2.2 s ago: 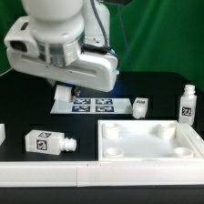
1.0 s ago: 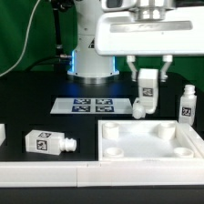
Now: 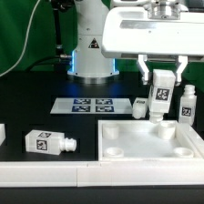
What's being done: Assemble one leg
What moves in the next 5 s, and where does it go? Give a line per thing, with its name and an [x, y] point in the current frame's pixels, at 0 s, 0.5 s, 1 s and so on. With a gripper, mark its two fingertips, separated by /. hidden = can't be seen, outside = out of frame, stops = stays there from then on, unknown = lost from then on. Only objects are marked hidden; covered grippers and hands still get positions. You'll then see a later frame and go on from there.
white table leg: [161, 95] [175, 103] [187, 110] [185, 117] [186, 124] [190, 128] [190, 129] [189, 131] [188, 133] stops
gripper: [153, 83]/[171, 84] [173, 90]/[192, 90] [179, 95]/[198, 96] [178, 103]/[197, 104] [177, 110]/[195, 111] [185, 114]/[202, 115] [181, 117]/[199, 119] [181, 117]/[199, 119] [170, 118]/outside [172, 114]/outside [165, 110]/outside

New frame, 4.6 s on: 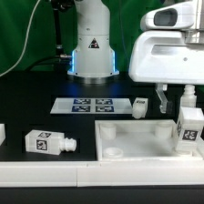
white table leg: [188, 133] [188, 133] [188, 133] [187, 133] [184, 132] [185, 132] [186, 132] [188, 131] stops
gripper: [172, 113]/outside [165, 110]/outside [169, 110]/outside [165, 118]/outside [177, 119]/[197, 122] [178, 118]/[196, 122] [180, 115]/[192, 121] [187, 115]/[191, 120] [183, 112]/[198, 123] [177, 113]/outside [165, 115]/outside

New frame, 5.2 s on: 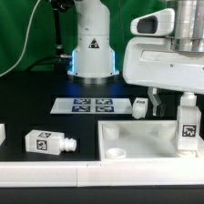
white table leg: [188, 131] [187, 130] [187, 130] [187, 130] [187, 130] [187, 130] [187, 130] [188, 130] [192, 129] [191, 127] [186, 128]
white square tabletop: [150, 144] [150, 144] [150, 144] [150, 144] [150, 144] [150, 144] [150, 144] [150, 143] [150, 142] stops
gripper: [164, 116]/outside [153, 116]/[198, 121] [166, 118]/[182, 120] [176, 118]/[176, 118] [194, 101]/outside [161, 104]/[202, 109] [168, 114]/outside [179, 116]/[198, 119] [184, 118]/[185, 118] [187, 110]/[191, 112] [181, 100]/outside

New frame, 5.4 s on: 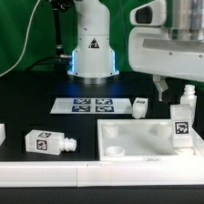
white table leg: [182, 129] [183, 129] [184, 129] [183, 129] [180, 129] [182, 129] [185, 128] [184, 128] [184, 129] [185, 129] [187, 130]
gripper: [171, 101]/outside [165, 109]/[202, 118] [169, 117]/outside [180, 120]/[194, 126] [187, 120]/[193, 128] [199, 123]/[199, 131] [198, 120]/outside [186, 109]/outside [173, 115]/outside [169, 117]/outside [181, 118]/[197, 124]

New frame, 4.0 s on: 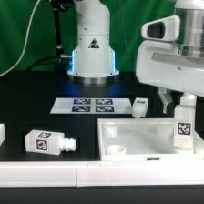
white table leg: [184, 129] [185, 129] [187, 130] [187, 131] [187, 132] [187, 133] [187, 133] [187, 133] [187, 133] stops
gripper: [173, 115]/outside [169, 117]/outside [181, 118]/[197, 124] [184, 120]/[191, 127] [187, 121]/[188, 126] [179, 118]/[202, 127] [169, 120]/outside [174, 123]/[198, 127] [179, 121]/[190, 126] [183, 123]/[183, 127] [176, 119]/[197, 130]

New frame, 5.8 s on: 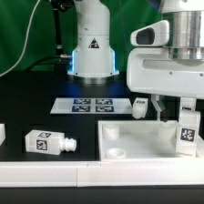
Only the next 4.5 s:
gripper: [168, 121]/outside [179, 123]/[196, 126] [185, 121]/[193, 126] [191, 122]/[189, 127] [181, 120]/[193, 131] [170, 121]/[198, 131] [154, 124]/[194, 130] [169, 126]/[178, 128] [175, 127]/[175, 127] [172, 125]/[176, 127]

